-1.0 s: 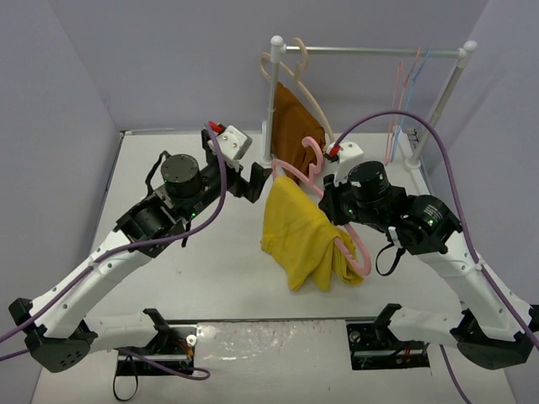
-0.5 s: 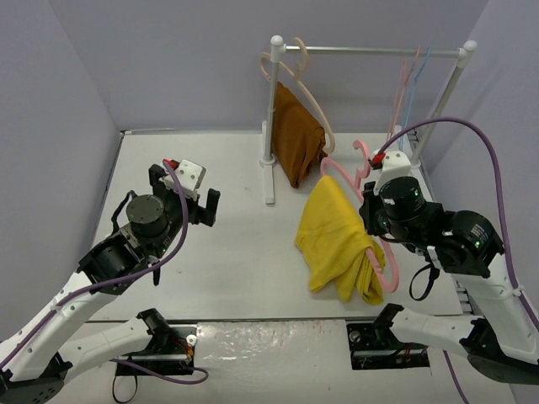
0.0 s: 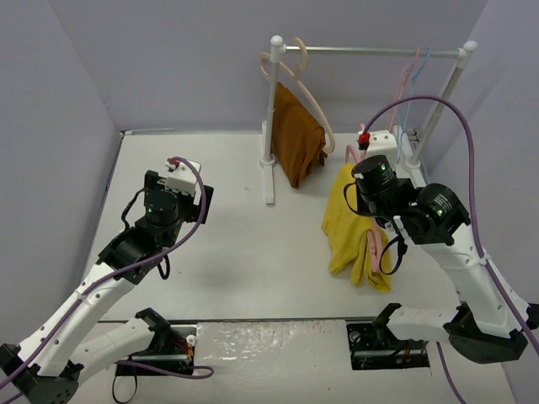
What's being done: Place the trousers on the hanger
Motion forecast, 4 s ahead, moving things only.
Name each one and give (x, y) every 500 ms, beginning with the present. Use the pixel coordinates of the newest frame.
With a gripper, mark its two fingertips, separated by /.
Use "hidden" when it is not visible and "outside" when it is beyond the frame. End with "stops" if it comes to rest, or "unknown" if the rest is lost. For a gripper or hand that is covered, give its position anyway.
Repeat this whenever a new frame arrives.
pink plastic hanger: (367, 202) (368, 152) (379, 117) (370, 98) (369, 94) (369, 99) (367, 102) (367, 102) (372, 104)
yellow trousers: (358, 230) (348, 184) (359, 149) (350, 126) (354, 125) (354, 137) (352, 140) (351, 136) (356, 141)
robot's left gripper: (168, 185)/(201, 195) (161, 194)/(194, 202) (157, 193)/(191, 198) (155, 194)/(189, 198) (154, 194)/(188, 198) (153, 193)/(187, 197) (152, 195)/(185, 199) (108, 202)/(149, 201) (124, 225)/(160, 224)
robot's right gripper: (364, 193)/(365, 193) (368, 145)/(368, 145) (377, 115)/(377, 115) (369, 90)/(370, 90) (367, 92)/(367, 92) (356, 85)/(376, 85) (392, 105)/(432, 108) (435, 184)/(480, 194) (419, 198)/(461, 206)

